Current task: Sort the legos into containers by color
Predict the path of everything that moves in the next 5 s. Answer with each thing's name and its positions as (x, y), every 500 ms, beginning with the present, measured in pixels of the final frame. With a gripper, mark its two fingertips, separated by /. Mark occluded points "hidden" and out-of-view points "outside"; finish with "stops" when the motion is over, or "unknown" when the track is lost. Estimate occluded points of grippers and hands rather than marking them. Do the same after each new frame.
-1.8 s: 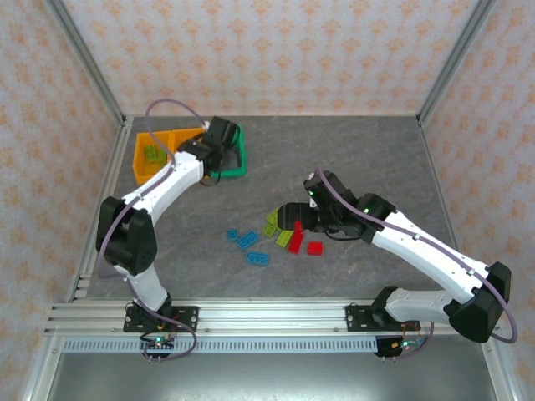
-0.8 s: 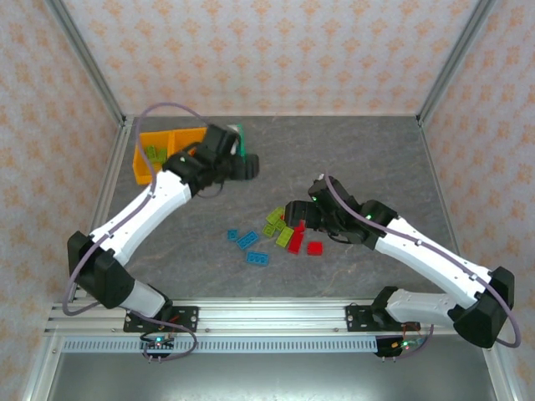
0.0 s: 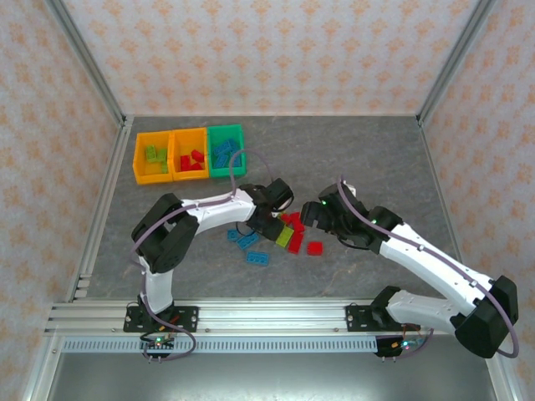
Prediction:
red square lego brick: (314, 248) (314, 248) (314, 248) (314, 248) (314, 248) (314, 248) (314, 248) hidden hidden (186, 157) (186, 157)
robot's left gripper: (261, 226)/(273, 233) (266, 227)/(273, 231) (216, 164)/(225, 163) (147, 144)/(158, 138) (162, 154)/(176, 146) (218, 162)/(237, 166) (218, 188)/(242, 209) (211, 190)/(236, 212) (142, 175)/(179, 178) (146, 176)/(183, 179) (146, 176)/(182, 180)
robot's right gripper: (308, 213)/(338, 221) (308, 214)/(338, 221) (293, 208)/(320, 215) (294, 209)/(321, 216) (301, 209)/(330, 217) (307, 234)/(335, 240) (311, 246)/(322, 248) (275, 203)/(283, 203) (210, 161)/(218, 160) (189, 141)/(199, 138) (185, 148)/(207, 140)

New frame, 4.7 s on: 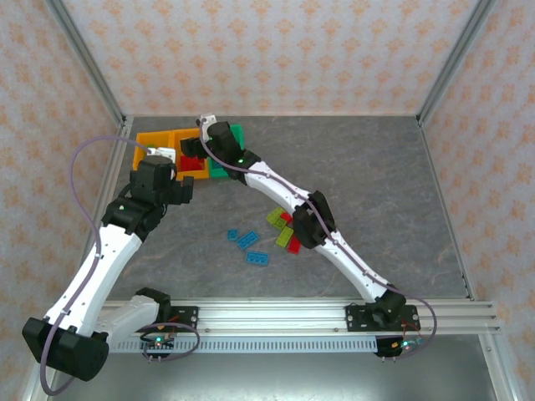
small blue lego brick: (232, 235) (232, 235) (232, 235) (231, 236) (229, 237) hidden hidden (227, 165) stops
robot's left gripper: (147, 176)/(183, 179) (147, 176)/(183, 180) (188, 196)/(219, 192) (215, 227)/(239, 223) (223, 233)/(237, 231) (222, 206)/(231, 205) (214, 130)/(226, 128) (210, 137)/(226, 135) (209, 177)/(227, 185) (204, 193)/(224, 206) (201, 193)/(226, 211)
robot's right gripper: (182, 142)/(200, 136) (201, 144)/(225, 136) (281, 198)/(310, 192) (290, 212)/(319, 210) (288, 211)/(317, 210) (283, 215)/(312, 214) (288, 208)/(318, 208) (295, 204)/(326, 205) (298, 218)/(316, 220) (292, 225)/(309, 226) (294, 221)/(302, 221)

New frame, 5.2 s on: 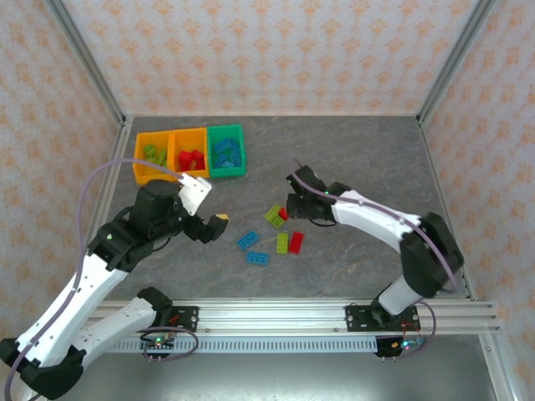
red rectangular lego brick: hidden (221, 161) (193, 150) (190, 162) (190, 162) (190, 162) (190, 162) (190, 162) hidden hidden (190, 162)
blue rectangular lego brick: (247, 240) (247, 240) (247, 240) (247, 240) (247, 240) (247, 240) (247, 240) (247, 240) hidden (232, 147) (232, 147)
robot's left gripper: (197, 194)/(225, 216) (189, 190)/(219, 211) (176, 187)/(209, 204) (177, 187)/(210, 204) (185, 188)/(218, 195) (223, 222)/(252, 229) (239, 237)/(255, 241) (242, 224)/(250, 227) (224, 137)/(233, 137) (221, 139)/(235, 139) (256, 213)/(268, 221)
robot's right gripper: (292, 208)/(300, 208) (220, 167)/(227, 166) (190, 152)/(197, 149) (186, 155)/(206, 148) (245, 172)/(271, 164) (293, 217)/(322, 210) (290, 219)/(320, 214) (288, 218)/(317, 214) (287, 215)/(317, 214) (294, 217)/(324, 217) (303, 210)/(334, 213)

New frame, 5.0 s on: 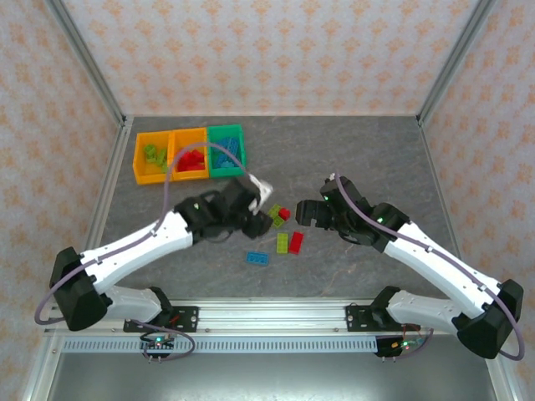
blue rectangular lego brick: (257, 258) hidden (257, 258) (257, 258) hidden hidden hidden hidden (217, 151) (217, 151) hidden
red rectangular lego brick: (295, 242) (295, 242) (295, 242) (295, 242) (295, 242) (295, 242) (295, 242) (295, 242) (296, 238) (283, 220) (216, 167)
robot's left gripper: (255, 211)/(268, 219) (254, 248)/(267, 271) (260, 246)/(269, 266) (254, 251)/(259, 263) (242, 228)/(248, 234) (210, 152)/(218, 153) (216, 132)/(233, 133) (220, 158)/(240, 166) (200, 203)/(224, 220) (183, 199)/(211, 212) (166, 195)/(197, 204)
robot's right gripper: (303, 210)/(334, 213) (305, 208)/(336, 212) (309, 208)/(339, 213) (309, 208)/(340, 213) (304, 213)/(334, 217) (301, 211)/(330, 215) (301, 213)/(329, 219) (296, 229)/(322, 237) (293, 238)/(305, 242) (286, 212)/(293, 213) (211, 161)/(217, 160)

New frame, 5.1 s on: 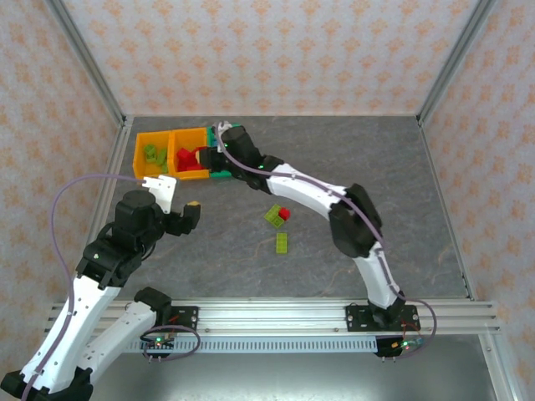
red rectangular lego brick: (202, 156) (196, 147) (197, 156) (197, 156) (197, 156) (197, 156) (197, 156) (197, 156) hidden hidden (197, 156)
small red lego brick: (284, 214) (284, 214) (284, 214) (284, 214) (284, 214) hidden hidden hidden hidden (194, 166) (194, 166)
robot's left gripper: (163, 195)/(194, 203) (162, 195)/(193, 203) (162, 195)/(193, 203) (184, 199)/(214, 214) (187, 200)/(216, 216) (187, 200)/(216, 215) (184, 199)/(213, 214) (157, 194)/(192, 203) stops
robot's right gripper: (201, 155)/(207, 154) (189, 144)/(200, 140) (188, 146)/(212, 140) (254, 171)/(285, 167) (276, 201)/(298, 208) (280, 210)/(292, 217) (282, 201)/(289, 205) (208, 162)/(215, 161) (190, 157)/(197, 154) (184, 150)/(203, 141) (225, 160)/(250, 150)

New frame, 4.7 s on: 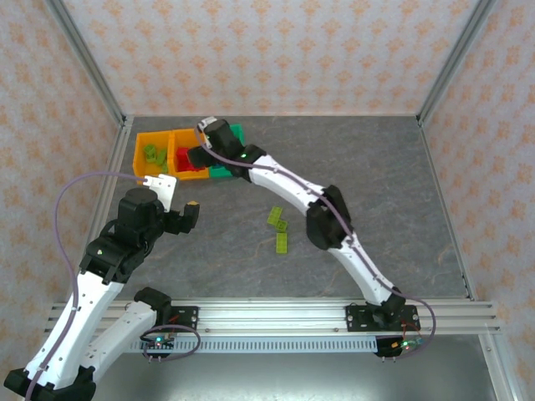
green rectangular lego brick: (274, 216) (274, 216) (274, 216) (274, 216) (274, 216) hidden hidden (154, 169) stops
robot's left gripper: (157, 194)/(192, 203) (166, 200)/(199, 202) (237, 218)/(266, 221) (267, 207)/(291, 211) (268, 213)/(275, 214) (236, 180)/(243, 179) (156, 148)/(162, 145) (150, 153)/(163, 145) (221, 179)/(236, 175) (263, 228)/(284, 227) (270, 227)/(284, 227)
robot's right gripper: (192, 153)/(214, 144) (258, 187)/(284, 178) (301, 210)/(331, 211) (307, 212)/(337, 215) (307, 215)/(338, 217) (305, 215)/(334, 218) (300, 216)/(329, 218) (303, 214)/(332, 217) (311, 208)/(341, 216) (313, 211)/(342, 220) (314, 213)/(343, 222)

